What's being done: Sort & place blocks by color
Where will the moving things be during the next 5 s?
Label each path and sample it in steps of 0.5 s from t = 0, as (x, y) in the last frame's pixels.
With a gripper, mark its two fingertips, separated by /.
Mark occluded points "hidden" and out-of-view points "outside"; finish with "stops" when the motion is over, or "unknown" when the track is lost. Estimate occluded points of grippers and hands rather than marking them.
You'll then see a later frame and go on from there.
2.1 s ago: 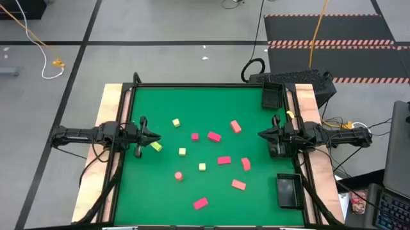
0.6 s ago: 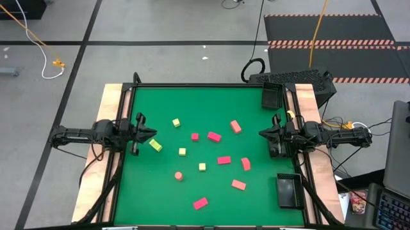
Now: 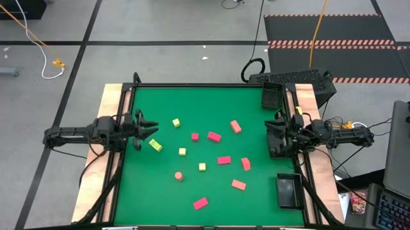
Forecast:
salmon block: (235, 127) (235, 127) hidden hidden hidden hidden hidden hidden hidden (273, 97) (273, 97)
robot's left gripper: (159, 123)/(159, 129) (170, 99)/(177, 107) (174, 97)/(181, 106) stops
robot's right gripper: (266, 124)/(265, 122) (232, 125)/(238, 113) (229, 126)/(239, 119) (230, 129)/(240, 122) (237, 120)/(241, 117) (262, 99)/(266, 98) (265, 102)/(277, 98) (227, 115)/(235, 107) (213, 138)/(219, 129) (214, 135)/(216, 131) (241, 132)/(244, 129)

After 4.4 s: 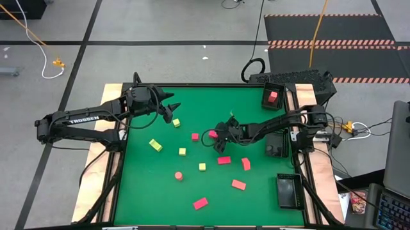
pink block: (215, 135) hidden hidden hidden (275, 149) hidden hidden hidden hidden (275, 147) (275, 147)
robot's right gripper: (213, 137)/(217, 130) (232, 133)/(234, 129) (272, 136)/(276, 135) (272, 145)/(283, 141) (243, 150)/(252, 144) (240, 167)/(249, 162) (238, 164)/(247, 159) (220, 150)/(225, 140) (216, 155)/(219, 144) (203, 170)/(202, 158) (201, 171)/(200, 159)

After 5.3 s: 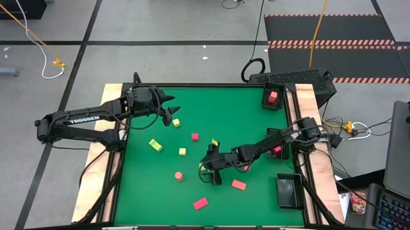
yellow cube: (202, 167) (202, 165) (247, 179) (284, 191) (291, 194) stops
robot's right gripper: (201, 174)/(200, 162) (200, 168)/(200, 163) (231, 169)/(232, 164) (282, 193)/(286, 189) (285, 193)/(295, 187) (273, 171)/(283, 165) (255, 155)/(263, 147) (252, 159)/(259, 151) (244, 166)/(250, 160) (241, 166)/(248, 161) (246, 165)/(249, 162)

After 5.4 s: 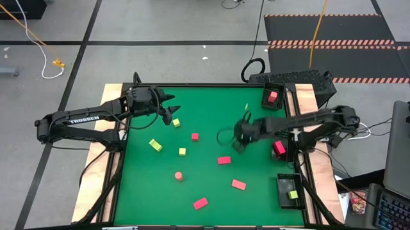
pink block: (224, 160) (224, 160) (224, 160) (224, 160) (224, 160) (224, 160) hidden hidden hidden (280, 154) (280, 154)
robot's left gripper: (175, 97)/(181, 106) (175, 98)/(180, 107) (175, 98)/(180, 107) (175, 98)/(180, 107) (175, 96)/(180, 105) (175, 96)/(180, 105) (174, 97)/(180, 106) (175, 96)/(180, 105) (176, 94)/(181, 103) (182, 111)/(187, 120) (177, 113)/(184, 121)
robot's right gripper: (240, 138)/(243, 135) (263, 102)/(267, 99) (263, 97)/(272, 93) (244, 114)/(254, 108) (225, 153)/(227, 140) (223, 165)/(224, 153) (229, 164)/(229, 159) (269, 149)/(273, 147) (278, 147)/(287, 144) (257, 137)/(267, 130) (234, 134)/(240, 122)

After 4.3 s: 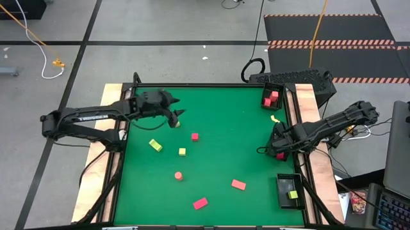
yellow cube: (176, 123) (176, 123) (176, 123) (176, 123) (176, 123) (176, 123) (176, 122) (179, 122) (188, 121) (198, 120) (203, 119)
robot's left gripper: (180, 101)/(185, 110) (184, 120)/(189, 130) (165, 114)/(173, 120) (167, 115)/(174, 122) (169, 115)/(175, 123) (174, 116)/(179, 124) (174, 118)/(179, 126) (177, 120)/(180, 124) (199, 119)/(200, 123) (206, 113)/(205, 117) (207, 119)/(206, 123)
robot's right gripper: (274, 145)/(286, 140) (238, 136)/(244, 125) (233, 135)/(239, 124) (235, 135)/(239, 126) (231, 132)/(235, 120) (229, 132)/(233, 122) (229, 132)/(233, 122) (229, 131)/(233, 121) (226, 128)/(231, 117) (210, 123)/(216, 110) (203, 126)/(208, 113)

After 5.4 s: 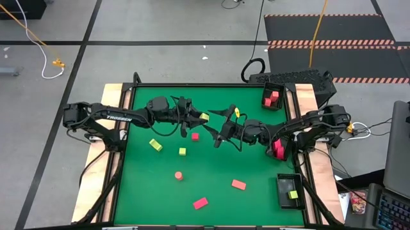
yellow cube: (204, 118) (204, 118) (205, 119) (206, 122) (218, 135) (244, 160) hidden hidden hidden (291, 183) (291, 183)
robot's left gripper: (208, 117)/(207, 121) (209, 117)/(208, 121) (209, 117)/(208, 121) (208, 119)/(208, 126) (206, 116)/(204, 125) (198, 107)/(196, 118) (193, 100)/(190, 110) (185, 105)/(184, 115) (181, 106)/(181, 116) (180, 108)/(180, 118) (179, 114)/(179, 124)
robot's right gripper: (203, 123)/(209, 110) (200, 125)/(204, 112) (201, 122)/(203, 114) (202, 123)/(204, 117) (213, 135)/(214, 129) (244, 165)/(244, 160) (289, 189)/(294, 187) (292, 189)/(299, 186) (271, 191)/(275, 188) (239, 178)/(240, 171) (234, 185)/(234, 178)

